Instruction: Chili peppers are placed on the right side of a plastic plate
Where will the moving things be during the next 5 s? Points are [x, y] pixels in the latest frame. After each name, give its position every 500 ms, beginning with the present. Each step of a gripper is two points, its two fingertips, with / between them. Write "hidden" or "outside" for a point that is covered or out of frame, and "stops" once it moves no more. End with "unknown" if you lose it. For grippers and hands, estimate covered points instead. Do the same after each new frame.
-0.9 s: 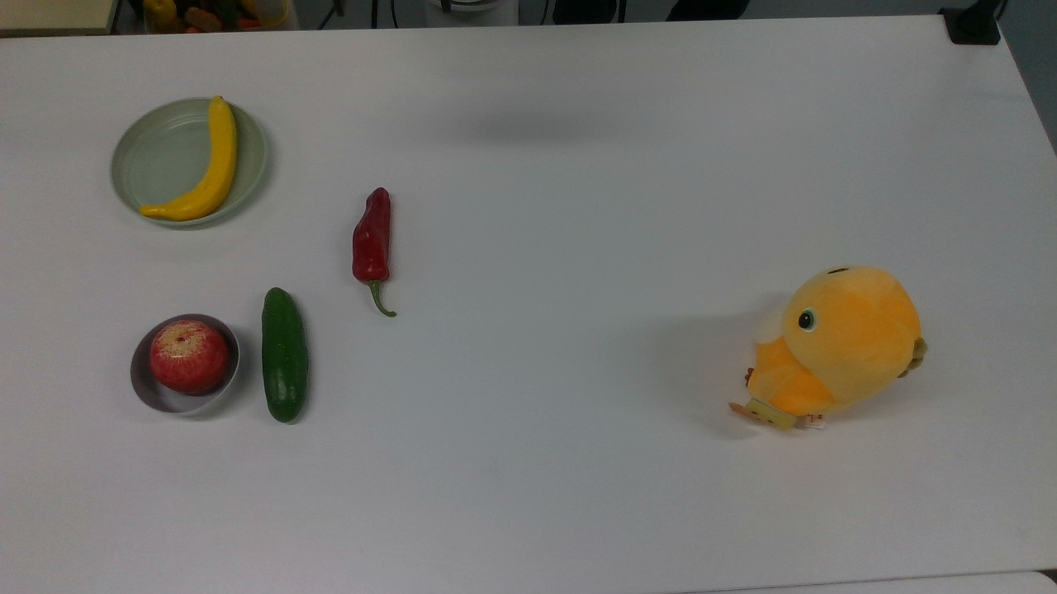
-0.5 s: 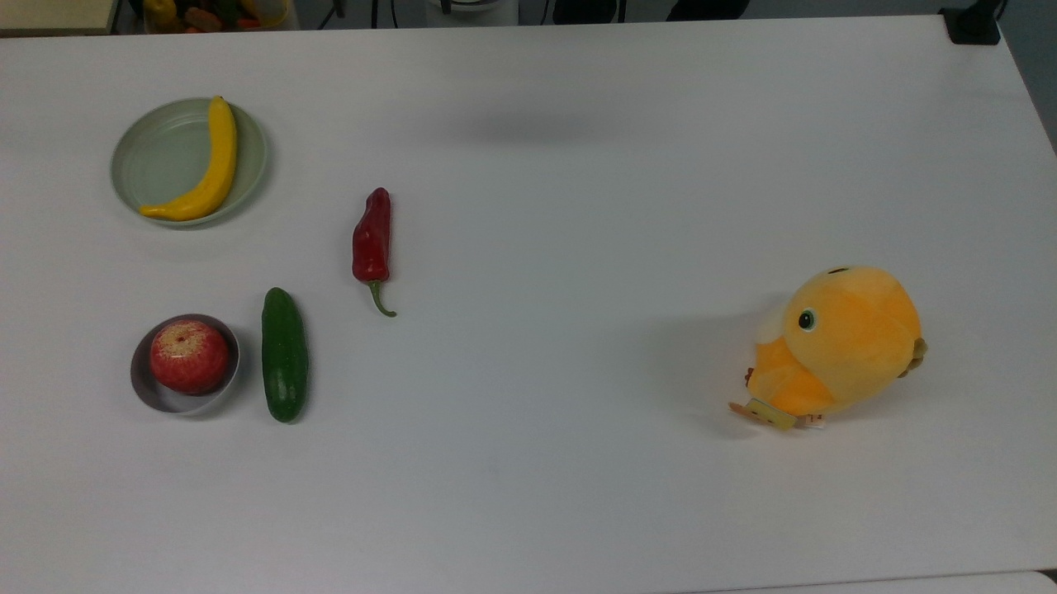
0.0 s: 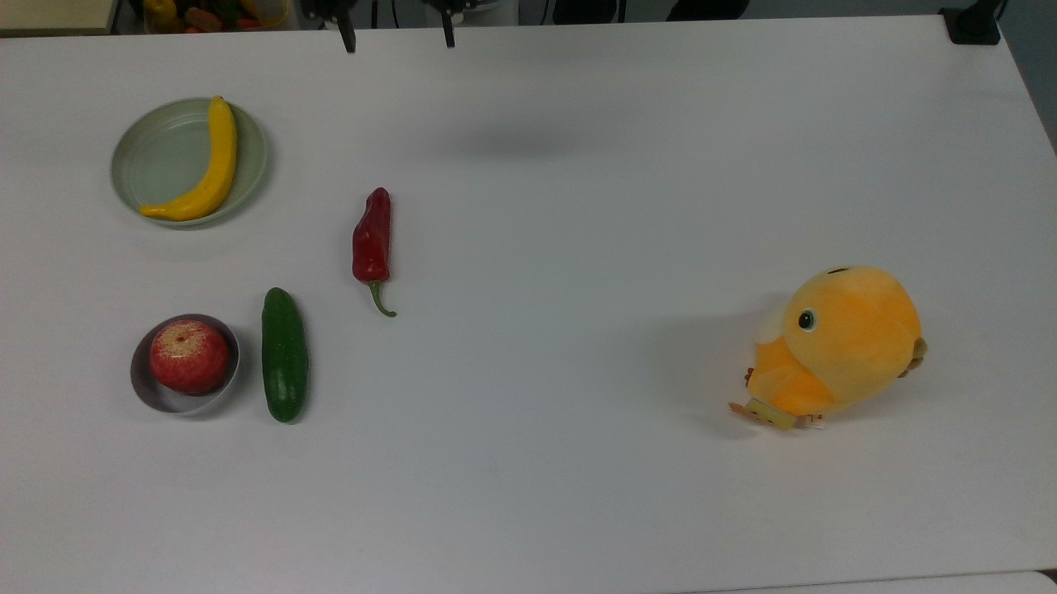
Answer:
red chili pepper: [373, 244] [373, 244] [373, 244] [373, 244] [370, 244] [368, 244] [362, 237] [324, 190] [237, 127] [132, 92] [79, 112]
gripper: [355, 46]/[444, 40] [363, 136]/[445, 130] [342, 189]/[418, 188] [327, 231]/[399, 232] [332, 243]/[398, 243] [352, 251]/[381, 251] [349, 250]/[379, 250] [326, 197]/[360, 198] [225, 121]/[260, 121] [115, 85]/[151, 82] [61, 124]/[95, 122]

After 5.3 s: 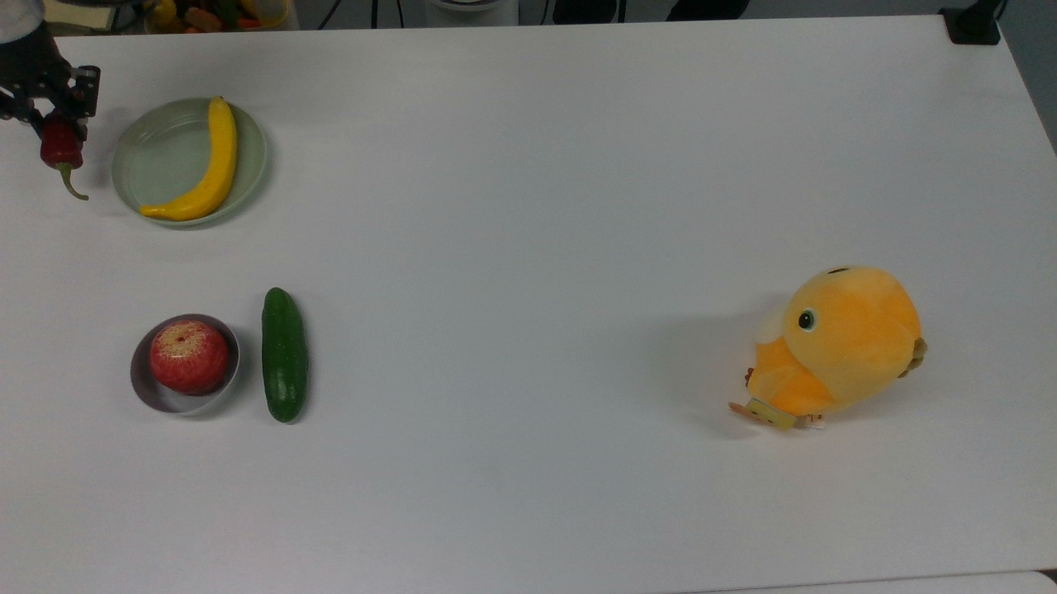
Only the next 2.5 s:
red chili pepper: [63, 134] [75, 151] [84, 163] stops
gripper: [51, 145]/[83, 144] [65, 164]/[96, 163] [41, 162]/[110, 161] [34, 102]/[116, 106] outside outside

